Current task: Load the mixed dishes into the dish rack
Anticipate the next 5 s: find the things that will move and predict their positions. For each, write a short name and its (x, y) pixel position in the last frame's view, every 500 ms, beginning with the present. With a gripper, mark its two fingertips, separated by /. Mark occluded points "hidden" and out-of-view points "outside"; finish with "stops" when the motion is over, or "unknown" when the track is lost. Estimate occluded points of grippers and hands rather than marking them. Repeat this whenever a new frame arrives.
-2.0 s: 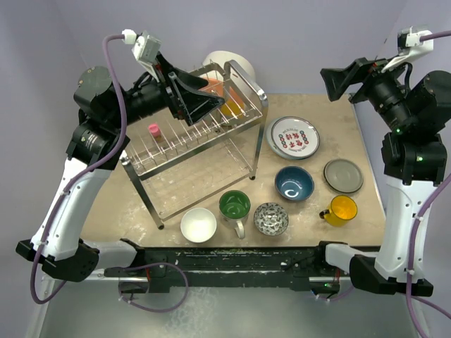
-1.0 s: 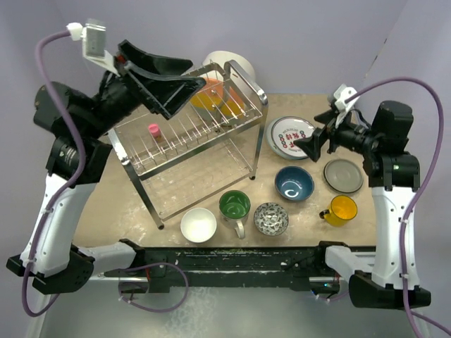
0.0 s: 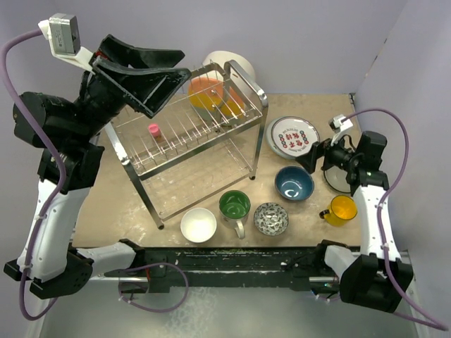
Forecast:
robot's left gripper: (182, 51)/(187, 68) (179, 52)/(184, 69) (183, 51)/(185, 69) (198, 50)/(199, 64) (218, 57)/(210, 69) (215, 81)/(220, 96) (213, 107)/(227, 119) (207, 108)/(224, 119) (202, 110)/(220, 121) stops
robot's right gripper: (297, 157)/(316, 147) (298, 157)/(316, 154) (294, 161)/(311, 155) (288, 175)/(299, 157) (283, 182)/(291, 162) (279, 200)/(277, 171) (269, 205)/(257, 181) (241, 202)/(234, 181) (231, 200)/(229, 181) (227, 195)/(226, 187) (229, 195)/(229, 188)

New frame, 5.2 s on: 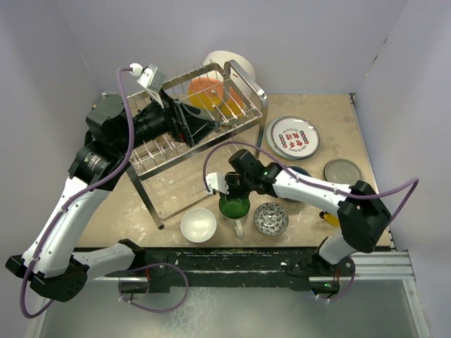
floral mug with green interior: (235, 208) (241, 201) (256, 191) (272, 182) (287, 170) (287, 171) (283, 172) (280, 172) (278, 172) (273, 172) (261, 171)
robot's left gripper: (201, 110)/(218, 122) (206, 109)/(221, 120) (229, 115)/(240, 129) (282, 158)/(291, 177) (294, 204)/(306, 215) (285, 212)/(296, 207) (282, 204)/(287, 190) (283, 191)/(282, 177) (285, 188)/(285, 182) (284, 185)/(283, 183) (266, 187)/(267, 185)
robot's right gripper: (230, 193)/(230, 192) (237, 183)/(237, 182) (256, 173)/(256, 171) (290, 153)/(291, 152) (299, 153)/(300, 152) (296, 155)/(297, 154) (292, 158)/(292, 157) (287, 159)/(287, 158) (286, 160)/(286, 159) (285, 161)/(286, 157) (285, 166)/(289, 151)

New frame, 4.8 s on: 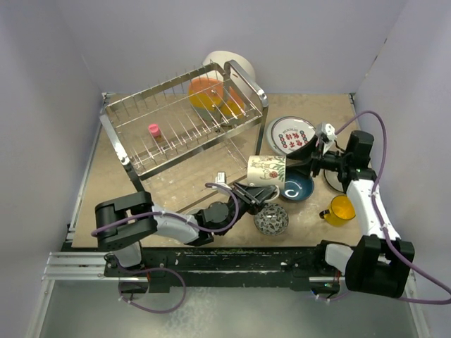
floral mug with green interior: (266, 173) (249, 167) (233, 162) (217, 152) (212, 146) (211, 137) (210, 131) (208, 126) stops
robot's left gripper: (274, 187)/(275, 186) (256, 182)/(257, 181) (235, 177)/(238, 177) (221, 167)/(224, 167) (213, 164)/(217, 164) (211, 156)/(214, 156) (209, 150)/(212, 150) (207, 145)/(211, 145) (204, 141)/(221, 140) (204, 155)/(221, 155) (213, 159)/(215, 160)
robot's right gripper: (283, 167)/(286, 155) (286, 168)/(290, 153) (289, 166)/(294, 152) (290, 165)/(296, 151) stops

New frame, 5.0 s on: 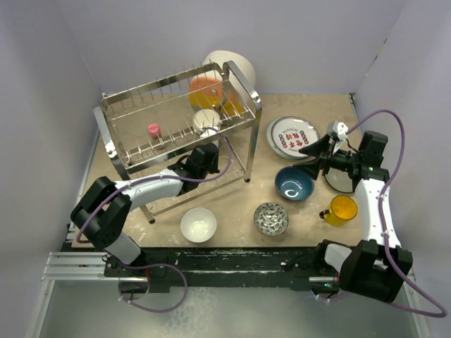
robot's left gripper: (213, 159)/(215, 159) (206, 165)/(206, 165) (221, 178)/(221, 178) (229, 193)/(229, 193) (233, 194)/(234, 194) (243, 200)/(247, 205) (230, 190)/(245, 206) (231, 191)/(246, 206) (231, 190)/(246, 205) (233, 190)/(247, 204) (238, 191)/(251, 202)
robot's right gripper: (293, 164)/(299, 150) (293, 164)/(299, 150) (294, 163)/(301, 149) (295, 163)/(302, 148) (297, 164)/(305, 150) (305, 169)/(319, 156) (300, 179)/(314, 166) (297, 181)/(302, 175) (299, 175)/(300, 174) (301, 172)/(302, 172) (302, 167)/(303, 166)

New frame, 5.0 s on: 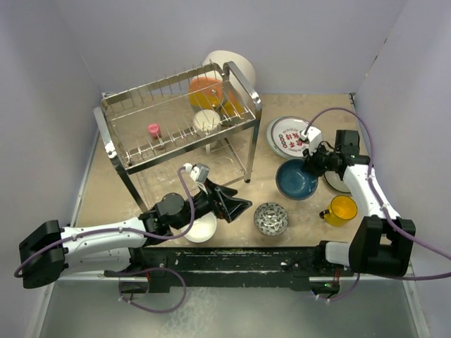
blue bowl: (297, 180) (290, 179) (285, 178) (282, 175) (282, 175) (282, 175) (282, 175) (282, 175) (282, 175) (280, 178) (277, 182)
robot's left gripper: (238, 191)/(251, 202) (242, 193)/(255, 200) (249, 189)/(261, 190) (254, 189)/(267, 182) (261, 189)/(274, 181) (265, 185)/(278, 178) (266, 183)/(280, 176) (269, 181)/(281, 175) (269, 182)/(283, 175) (269, 181)/(282, 176) (266, 184)/(280, 181)
robot's right gripper: (302, 168)/(303, 167) (293, 167)/(294, 166) (284, 169)/(285, 168) (282, 169)/(282, 169) stops

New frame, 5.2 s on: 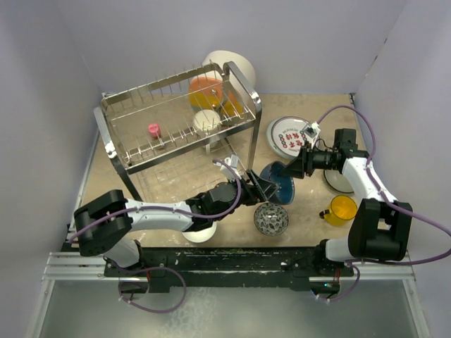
blue bowl: (276, 183) (267, 185) (258, 187) (248, 193) (241, 204) (231, 206) stops
black-and-white patterned bowl: (271, 219) (271, 219) (271, 219) (271, 219) (271, 219) (280, 223) stops
robot's left gripper: (264, 187)/(277, 185) (253, 195)/(267, 193) (244, 191)/(258, 189) (232, 186)/(247, 184) (226, 182)/(240, 179) (238, 173)/(238, 173) (240, 176)/(240, 176) (239, 178)/(243, 178) (222, 183)/(242, 188) (214, 190)/(235, 193) (211, 191)/(232, 194)
robot's right gripper: (280, 172)/(283, 168) (280, 172)/(284, 168) (280, 172)/(284, 168) (280, 172)/(284, 168) (280, 172)/(284, 168) (280, 174)/(283, 168) (278, 176)/(281, 170) (276, 176)/(279, 169) (251, 183)/(257, 174) (244, 193)/(252, 188) (243, 200)/(248, 199)

